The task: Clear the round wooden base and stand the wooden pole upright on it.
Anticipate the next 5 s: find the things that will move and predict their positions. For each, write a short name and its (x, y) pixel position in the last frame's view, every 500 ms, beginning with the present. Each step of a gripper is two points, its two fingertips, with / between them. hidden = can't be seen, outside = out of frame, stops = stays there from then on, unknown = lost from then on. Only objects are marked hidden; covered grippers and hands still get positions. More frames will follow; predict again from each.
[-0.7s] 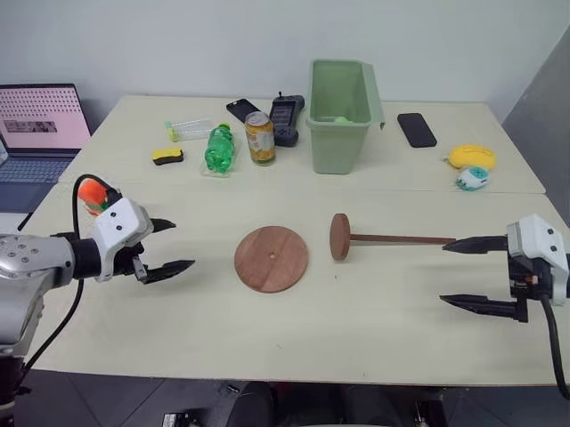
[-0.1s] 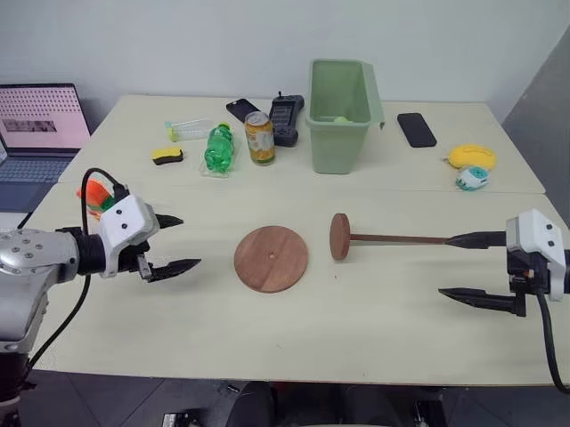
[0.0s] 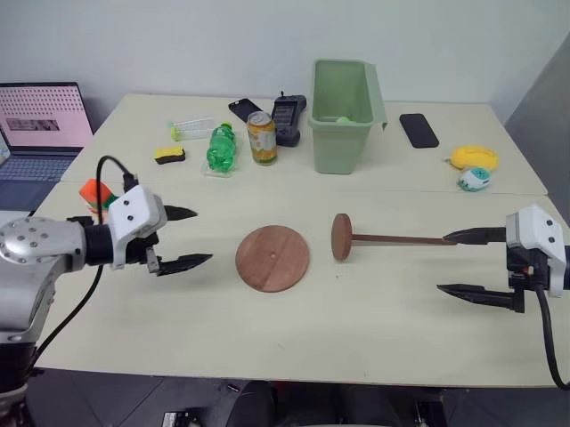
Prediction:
wooden pole with round top: (379, 238) (379, 238) (379, 238) (379, 238) (370, 212) (343, 170) (306, 161) (275, 156) (266, 166) (263, 172) (263, 176)
left gripper: (198, 214)/(214, 254) (259, 221)/(265, 265) (309, 227)/(308, 274) (313, 228)/(315, 275) (296, 220)/(301, 265) (259, 214)/(269, 257) (235, 226)/(243, 269) (216, 236)/(223, 279) stops
right gripper: (443, 238)/(436, 286) (407, 225)/(403, 267) (377, 217)/(375, 253) (371, 230)/(372, 250) (365, 212)/(364, 220) (342, 174)/(339, 182) (302, 166)/(297, 173) (268, 161)/(262, 169) (260, 171)/(254, 179) (258, 177)/(252, 184) (258, 181)/(253, 188)

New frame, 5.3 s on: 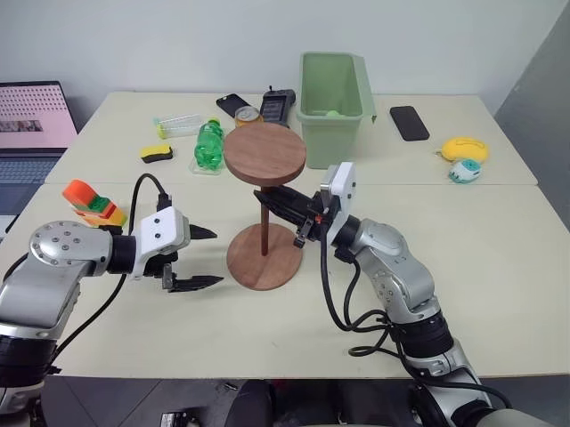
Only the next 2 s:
wooden pole with round top: (265, 179) (271, 180) (250, 184) (241, 188) (248, 184)
right gripper: (260, 185)/(254, 192) (265, 184)/(258, 191) (248, 191)/(243, 198) (244, 201)/(238, 211) (263, 224)/(253, 242)

